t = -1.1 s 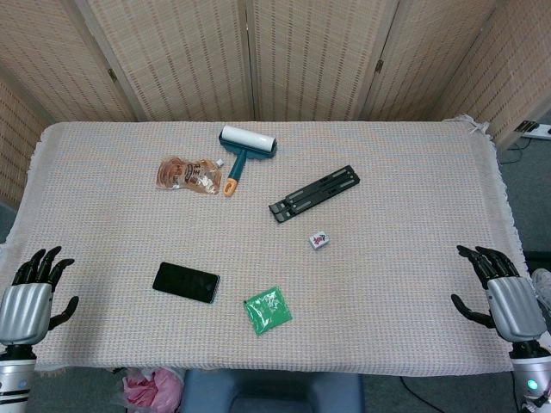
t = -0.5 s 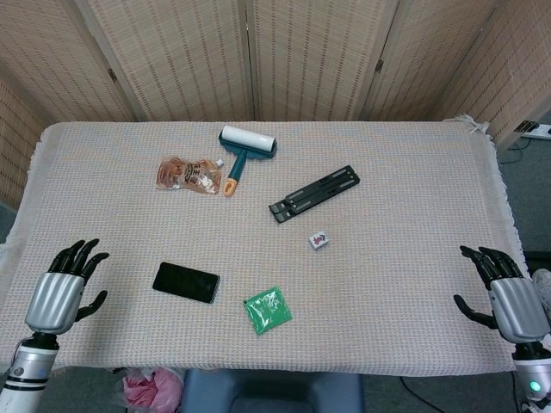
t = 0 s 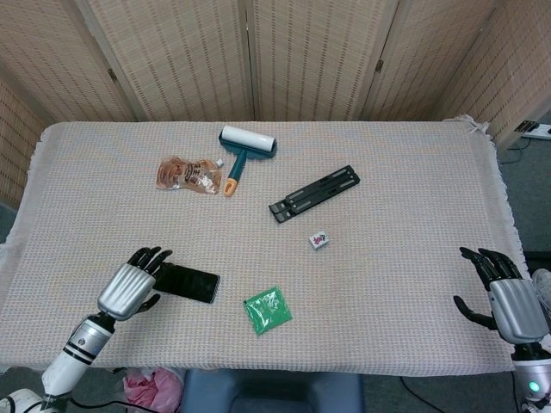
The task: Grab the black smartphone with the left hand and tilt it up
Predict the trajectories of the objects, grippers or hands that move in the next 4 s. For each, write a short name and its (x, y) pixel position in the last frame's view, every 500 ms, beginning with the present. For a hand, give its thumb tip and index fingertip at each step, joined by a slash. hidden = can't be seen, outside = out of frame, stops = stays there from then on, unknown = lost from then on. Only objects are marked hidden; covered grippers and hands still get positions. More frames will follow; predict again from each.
black smartphone with blue back: (186, 282) (186, 282) (186, 282) (186, 282) (187, 283) (189, 279) (192, 268) (194, 255) (196, 249)
left robot hand: (158, 295)/(171, 251) (170, 298)/(186, 259) (172, 297)/(190, 265) (174, 297)/(190, 267) (176, 297)/(192, 267) (178, 291)/(191, 264) (180, 277)/(188, 257) (178, 252)/(185, 237) (145, 257)/(147, 215)
right robot hand: (455, 297)/(460, 248) (457, 298)/(462, 249) (458, 299)/(464, 250) (460, 300)/(466, 251) (462, 301)/(469, 252) (464, 302)/(472, 253) (467, 303)/(475, 254) (471, 304)/(480, 256) (465, 300)/(470, 251)

